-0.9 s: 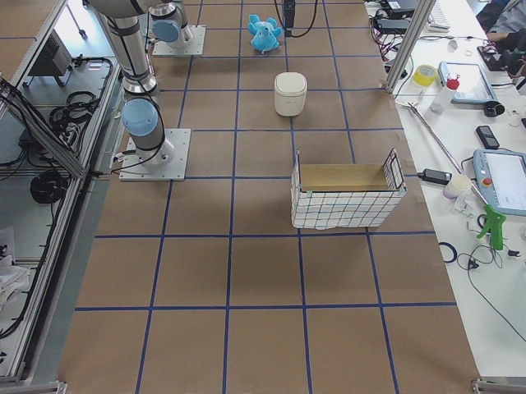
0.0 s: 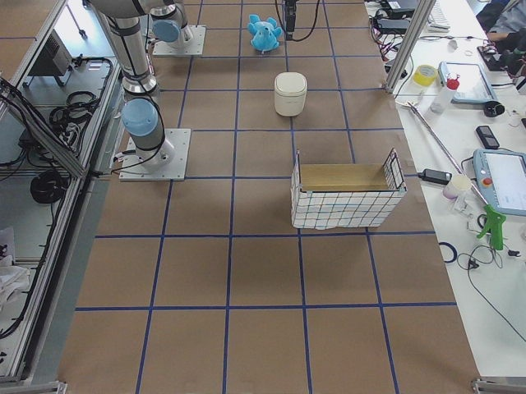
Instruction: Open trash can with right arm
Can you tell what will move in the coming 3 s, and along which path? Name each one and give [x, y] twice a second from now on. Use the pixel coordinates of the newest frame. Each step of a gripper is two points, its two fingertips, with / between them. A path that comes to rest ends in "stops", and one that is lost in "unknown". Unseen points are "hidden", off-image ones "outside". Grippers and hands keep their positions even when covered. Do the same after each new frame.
cream trash can lid: [290, 82] [290, 82] [290, 82] [290, 78] [291, 72] stops
black gripper: [289, 40]/[289, 40] [290, 60]/[290, 60] [291, 79]/[291, 79] [292, 79]/[292, 79] [294, 72]/[294, 72] [295, 62]/[295, 62] [296, 46]/[296, 46]

